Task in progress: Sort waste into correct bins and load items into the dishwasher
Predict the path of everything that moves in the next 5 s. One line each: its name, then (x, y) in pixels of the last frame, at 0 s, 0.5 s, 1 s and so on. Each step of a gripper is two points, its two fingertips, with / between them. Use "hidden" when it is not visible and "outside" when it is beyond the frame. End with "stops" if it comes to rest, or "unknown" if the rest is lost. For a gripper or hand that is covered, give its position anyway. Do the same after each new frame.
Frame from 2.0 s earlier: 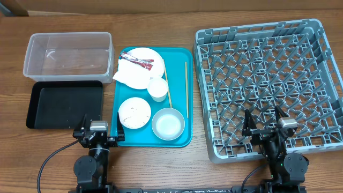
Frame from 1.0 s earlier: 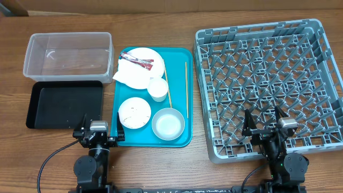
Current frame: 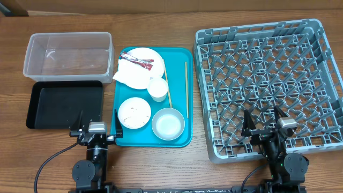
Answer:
red snack wrapper: (137, 60) (137, 60) (137, 60) (137, 60) (139, 61) hidden (115, 38) (78, 52) (79, 49) (76, 48) (76, 48)
white paper napkin: (131, 73) (131, 73) (131, 73) (131, 73) (135, 76) (136, 74) (109, 48) (83, 61) (79, 63) stops
robot's left gripper: (84, 110)/(115, 110) (77, 84)/(111, 87) (103, 31)/(133, 35) (120, 56)/(137, 46) (134, 68)/(149, 60) (140, 68)/(140, 68) (108, 36)/(111, 34) (78, 54)/(98, 41) (91, 46)/(116, 39) (139, 75)/(154, 78) (148, 85)/(148, 85)
robot's right gripper: (248, 112)/(277, 108) (255, 97)/(287, 91) (245, 73)/(273, 70) (238, 77)/(263, 74) (238, 79)/(263, 76) stops

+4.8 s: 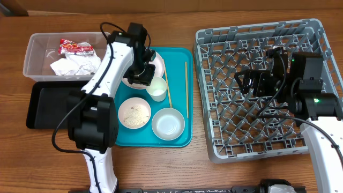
white cup: (156, 89) (165, 75) (170, 60) (172, 58) (172, 57) (182, 62) (206, 86) (230, 125) (230, 141) (226, 144) (226, 144)
robot's left gripper: (144, 83)/(150, 84) (154, 79)/(154, 79) (160, 60)/(160, 60) (163, 58)/(163, 58) (166, 59)/(167, 58) (163, 59)/(169, 54) (139, 52)/(151, 47) (126, 51)/(142, 47) (123, 48)/(144, 47) (109, 42)/(132, 41) (138, 91)/(158, 90)
robot's right gripper: (238, 80)/(263, 78) (232, 74)/(254, 72) (187, 64)/(198, 53) (179, 63)/(184, 51) (175, 66)/(178, 56) (183, 60)/(186, 54) (209, 91)/(222, 91) (236, 136)/(255, 141) (227, 141)/(252, 146) (219, 105)/(248, 112) (225, 89)/(254, 96)

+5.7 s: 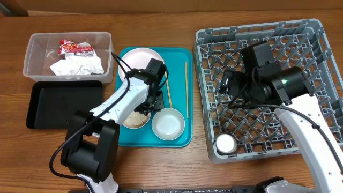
small pink bowl: (135, 113) (125, 109) (93, 97) (70, 98) (65, 91) (65, 89) (75, 81) (118, 92) (141, 106) (138, 110) (138, 110)
rice grains: (135, 115) (125, 112) (91, 102) (69, 109) (70, 112) stops
robot's left gripper: (148, 110)/(154, 109) (146, 107)/(146, 107) (103, 91)/(103, 91) (66, 89)/(66, 89) (55, 82)/(55, 82) (56, 83)/(56, 83) (56, 75)/(55, 75) (142, 77)/(142, 77) (147, 109)/(155, 109) (103, 74)/(126, 66) (68, 75)/(91, 58)
robot's right gripper: (227, 90)/(256, 96) (227, 89)/(256, 95) (227, 89)/(257, 95) (227, 89)/(256, 95) (227, 89)/(256, 95) (227, 89)/(256, 95) (227, 90)/(257, 95) (224, 86)/(254, 92) (215, 79)/(244, 85) (172, 81)/(194, 82) (150, 111)/(161, 109)

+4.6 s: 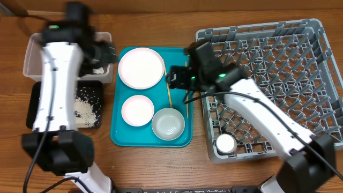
small pink bowl: (138, 110) (137, 110) (137, 107) (160, 83) (198, 61) (229, 44) (218, 54) (212, 63) stops
pale grey bowl: (168, 124) (169, 125) (170, 128) (170, 128) (170, 128) (170, 128) (170, 128) (170, 127) (171, 123) (172, 122) (197, 91)
robot's left gripper: (94, 71)/(116, 61) (68, 75)/(91, 58) stops
robot's right gripper: (168, 83)/(188, 83) (151, 110)/(159, 109) (154, 109)/(154, 109) (213, 47)/(213, 47) (252, 39)/(252, 39) (237, 46)/(237, 46) (211, 65)/(230, 59) (181, 86)/(203, 78) (181, 128)/(193, 121) (185, 124)/(185, 124) (230, 82)/(231, 82)

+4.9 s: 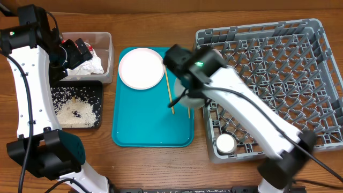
pale grey bowl: (191, 93) (234, 77) (232, 82) (231, 83) (233, 82) (229, 87) hidden hidden hidden hidden hidden
robot's right gripper: (222, 87)/(223, 87) (255, 81)/(255, 81) (252, 88)/(252, 88) (252, 90)/(252, 90) (257, 89)/(257, 89) (245, 98)/(253, 100) (221, 96)/(232, 96) (212, 104)/(223, 103) (219, 97)/(228, 96) (233, 80)/(233, 80) (237, 79)/(237, 79)

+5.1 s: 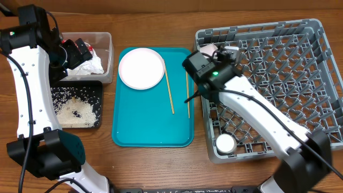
pale grey bowl: hidden (253, 77) (242, 79) (237, 81) (232, 86) (223, 97) hidden (219, 105) stops
pale pink plate: (141, 69) (141, 69) (141, 69) (141, 69) (141, 69) (141, 69) (141, 69) (141, 69) (141, 72) (146, 66) (166, 36)
robot's right gripper: (239, 78)/(239, 78) (270, 85)/(270, 85) (258, 88)/(259, 88) (254, 91)/(254, 91) (246, 96)/(247, 96) (226, 109)/(237, 109) (173, 82)/(200, 83) (156, 71)/(168, 73) (160, 82)/(163, 83) (166, 82)/(166, 82) (220, 32)/(220, 32)

